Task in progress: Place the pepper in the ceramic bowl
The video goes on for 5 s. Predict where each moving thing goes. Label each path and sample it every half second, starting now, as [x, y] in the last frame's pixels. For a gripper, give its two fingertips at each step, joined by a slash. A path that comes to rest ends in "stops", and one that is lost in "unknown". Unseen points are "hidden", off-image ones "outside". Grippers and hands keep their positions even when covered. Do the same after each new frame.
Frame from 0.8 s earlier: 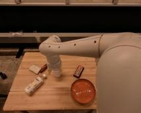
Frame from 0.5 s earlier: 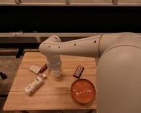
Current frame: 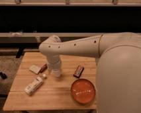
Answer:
robot's right gripper: [50, 74]/[64, 73] [50, 74]/[64, 73] [50, 74]/[64, 73] [50, 74]/[63, 73] [42, 70]/[56, 68] [31, 66]/[44, 63] [31, 68]/[43, 65] [34, 66]/[46, 64] [37, 66]/[48, 65] [40, 67]/[50, 66] [41, 67]/[51, 66]

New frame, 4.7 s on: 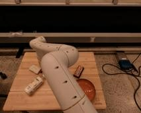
dark red pepper: [45, 67] hidden hidden [44, 68] [43, 64] [41, 60] [51, 66] [61, 73] [73, 83] [76, 87] [78, 86]
robot's right gripper: [40, 67]/[51, 66] [41, 67]/[51, 67] [43, 68]/[49, 68] [45, 67]/[46, 67] [44, 64]/[45, 64] [43, 59]/[44, 59] [49, 62]/[50, 62] [61, 71]/[62, 71] [74, 80]/[75, 80] [73, 84]/[81, 85] [72, 81]/[87, 84]

